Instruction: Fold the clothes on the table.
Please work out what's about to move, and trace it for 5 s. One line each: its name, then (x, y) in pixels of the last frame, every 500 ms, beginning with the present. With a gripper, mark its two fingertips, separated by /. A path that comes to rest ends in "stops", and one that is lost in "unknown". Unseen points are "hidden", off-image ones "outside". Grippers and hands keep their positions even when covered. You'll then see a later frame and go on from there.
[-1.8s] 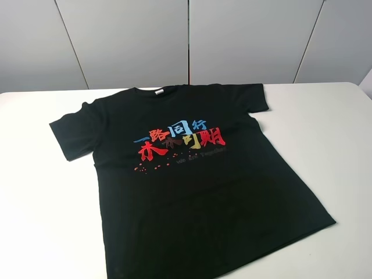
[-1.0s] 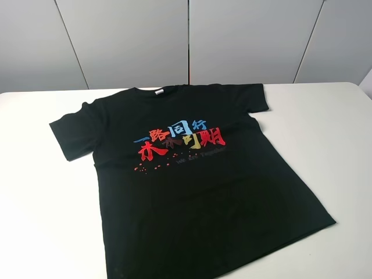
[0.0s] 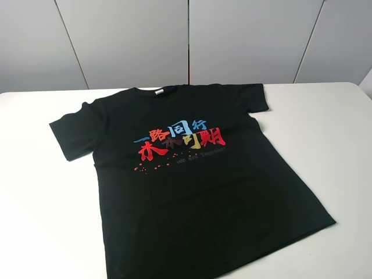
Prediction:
left gripper: outside outside outside outside (62, 153)/(66, 149) (95, 171)/(99, 168) (104, 176)/(108, 174) (106, 182)/(111, 177) (105, 178)/(108, 173) (102, 173)/(104, 170) (102, 174)/(104, 170)
right gripper: outside outside outside outside (281, 76)/(277, 70) (265, 97)/(261, 93) (262, 105)/(257, 101) (261, 104)/(257, 100) (261, 105)/(256, 100) (255, 114)/(251, 107) (240, 129)/(239, 119)

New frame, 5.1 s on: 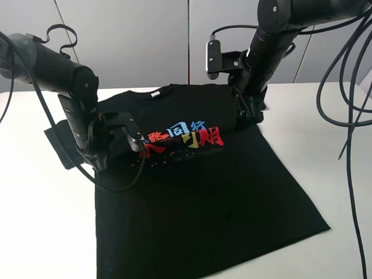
black printed T-shirt: (183, 176) (181, 177) (180, 178) (178, 180) (179, 181) (180, 184) (181, 185) (181, 185) (181, 183) (184, 173) (189, 153)
left gripper: (100, 174)/(102, 171) (97, 179)/(99, 176) (93, 184)/(95, 181) (91, 189)/(92, 185) (91, 188)/(92, 185) (91, 188)/(92, 185) (91, 188)/(92, 185) (91, 188)/(92, 185) (91, 188)/(92, 185) (92, 174)/(94, 171) (96, 142)/(98, 139)
right gripper: (238, 131)/(237, 120) (235, 134)/(234, 123) (233, 137)/(232, 125) (230, 140)/(229, 127) (226, 141)/(225, 129) (229, 146)/(228, 132) (236, 152)/(234, 138) (241, 153)/(239, 140) (245, 147)/(242, 140) (251, 134)/(250, 130) (264, 110)/(263, 106)

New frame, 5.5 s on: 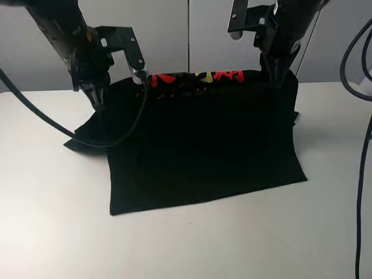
black printed T-shirt: (195, 135) (203, 86) (203, 89) (198, 68) (191, 80) (189, 114) (187, 140) (186, 141) (185, 142) (184, 139) (184, 135)
left gripper: (99, 111)/(102, 108) (79, 64)/(83, 61) (81, 58)/(84, 55) (92, 48)/(95, 46) (92, 66)/(95, 63) (79, 105)/(83, 101) (74, 133)/(79, 130) (94, 131)/(98, 128) (113, 128)/(116, 125) (122, 130)/(125, 127) (128, 132)/(131, 129)
right gripper: (276, 88)/(275, 84) (308, 37)/(306, 34) (309, 42)/(306, 38) (289, 43)/(288, 39) (280, 69)/(278, 65) (279, 118)/(277, 114) (277, 155)/(274, 151) (267, 153)/(264, 149) (256, 151)/(255, 146) (253, 148)/(251, 143) (251, 144)/(249, 140)

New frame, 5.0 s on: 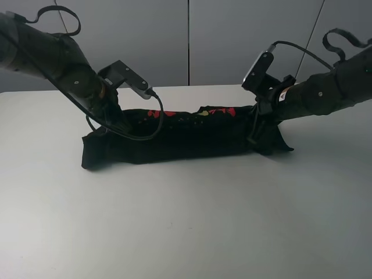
left gripper: (128, 132)/(131, 129) (110, 129)/(126, 128) (85, 132)/(115, 131) (74, 136)/(107, 135) (74, 139)/(107, 135) (76, 146)/(108, 140) (77, 150)/(109, 143) stops
right gripper: (251, 144)/(249, 140) (241, 129)/(252, 131) (235, 114)/(259, 119) (237, 111)/(266, 113) (244, 116)/(275, 118) (247, 125)/(280, 126) (247, 128)/(280, 130) (247, 126)/(279, 128) (246, 125)/(278, 127) (244, 129)/(275, 130) (243, 139)/(267, 139)

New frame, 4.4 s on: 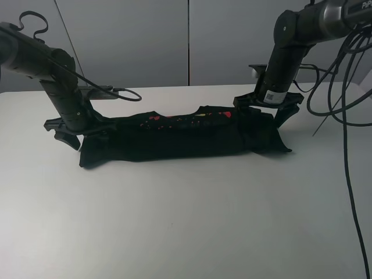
black printed T-shirt: (183, 135) (183, 135) (180, 136) (180, 135) (181, 132) (168, 134) (152, 136) (140, 138) (138, 138) stops
left gripper: (77, 150)/(109, 143) (78, 150)/(109, 143) (79, 151)/(110, 144) (80, 151)/(110, 144) (80, 151)/(110, 144) (80, 151)/(110, 144) (80, 151)/(110, 144) (80, 151)/(110, 144) (81, 151)/(111, 144) (83, 133)/(113, 129) (87, 98)/(118, 99)
right gripper: (245, 126)/(277, 128) (242, 139)/(269, 139) (246, 138)/(260, 139) (249, 132)/(255, 133) (250, 119)/(256, 120) (215, 121)/(219, 123) (172, 126)/(176, 129) (140, 131)/(143, 134) (134, 135)/(138, 138) (131, 137)/(135, 139) (122, 126)/(130, 132)

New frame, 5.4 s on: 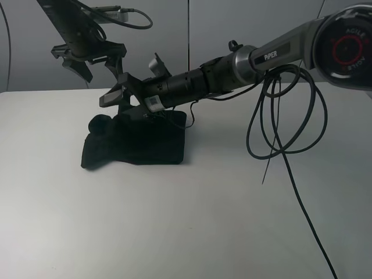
left gripper: (90, 82)/(121, 82) (89, 81)/(120, 81) (88, 82)/(119, 82) (88, 78)/(118, 80) (88, 71)/(116, 74) (82, 63)/(112, 64) (91, 65)/(120, 65) (112, 93)/(142, 97) (126, 118)/(157, 124) (117, 130)/(151, 136) (93, 120)/(126, 128)
right gripper: (100, 103)/(119, 116) (101, 103)/(122, 113) (119, 128)/(138, 123) (120, 143)/(134, 125) (122, 142)/(134, 122) (163, 114)/(173, 99) (261, 81)/(276, 75) (322, 132)/(330, 136) (367, 171)/(371, 182) outside outside

